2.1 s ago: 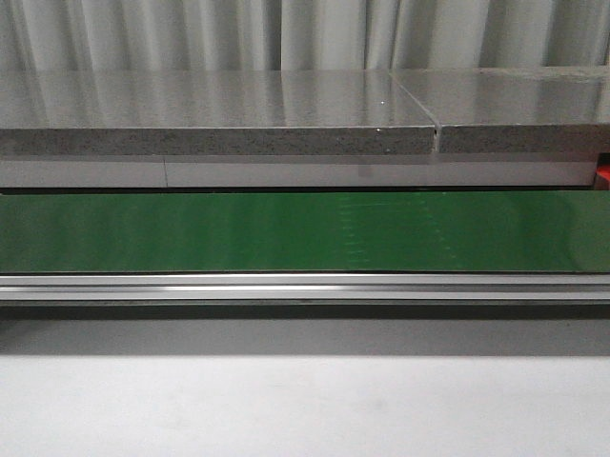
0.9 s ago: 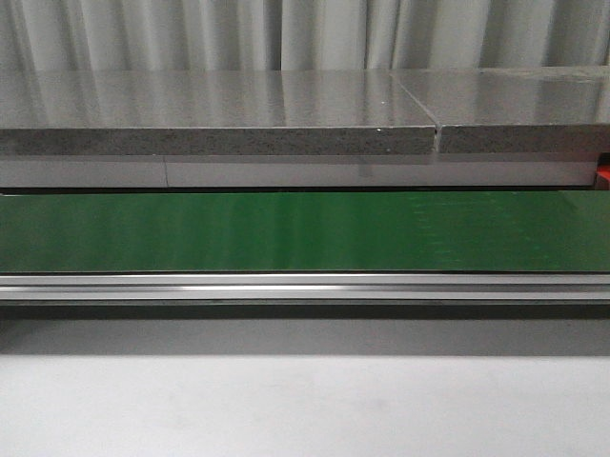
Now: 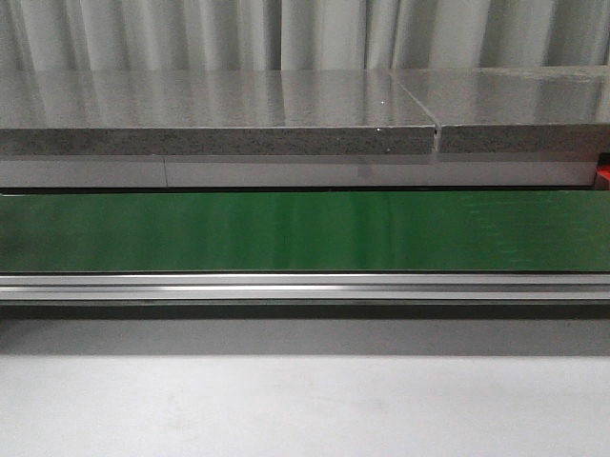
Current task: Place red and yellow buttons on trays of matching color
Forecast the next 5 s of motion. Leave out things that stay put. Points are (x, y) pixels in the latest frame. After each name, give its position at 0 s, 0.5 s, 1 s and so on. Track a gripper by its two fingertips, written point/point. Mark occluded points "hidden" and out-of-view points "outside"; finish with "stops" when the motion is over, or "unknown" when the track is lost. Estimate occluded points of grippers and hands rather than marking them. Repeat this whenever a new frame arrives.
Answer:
red push button: hidden hidden hidden (6, 198) (28, 197) (62, 197) (100, 196) (134, 196) (168, 196) (202, 195) (241, 195)

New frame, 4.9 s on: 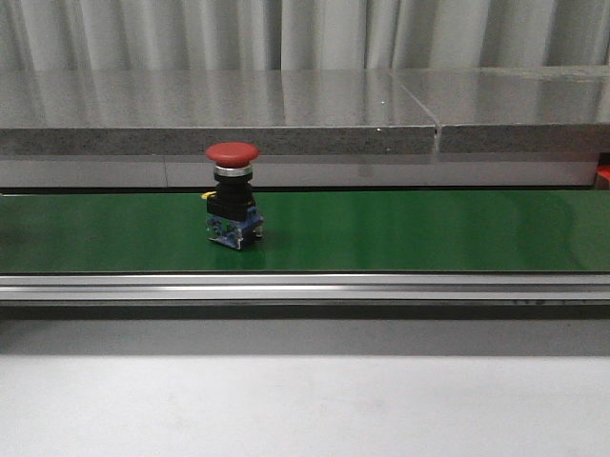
red push button: (234, 195) (270, 195) (307, 195) (343, 195) (378, 195) (412, 194) (449, 194) (486, 194) (519, 186) (549, 171) hidden
yellow push button: hidden hidden (4, 203) (21, 196) (47, 193) (78, 193) (111, 192) (146, 192) (181, 192) (216, 192) (249, 191)
robot's right gripper: outside outside outside outside outside outside outside outside (593, 154)/outside (553, 180)/(595, 181) outside

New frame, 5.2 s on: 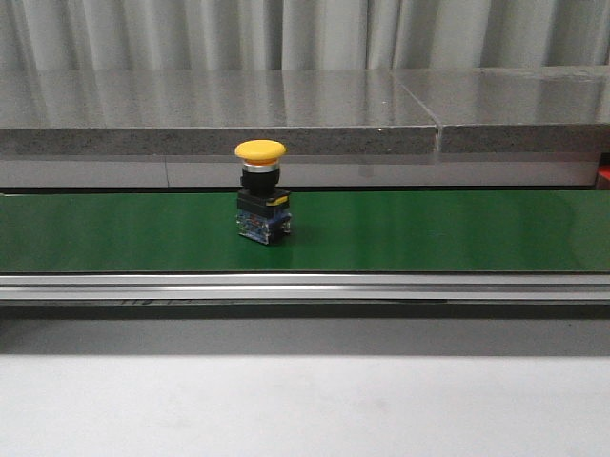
yellow push button: (262, 191) (299, 191) (333, 191) (366, 191) (401, 190) (438, 190) (474, 190) (509, 190) (530, 187) hidden hidden
robot's right gripper: outside outside outside outside outside outside (551, 171)/outside (509, 185)/(558, 177) (543, 164)/(577, 161) outside outside

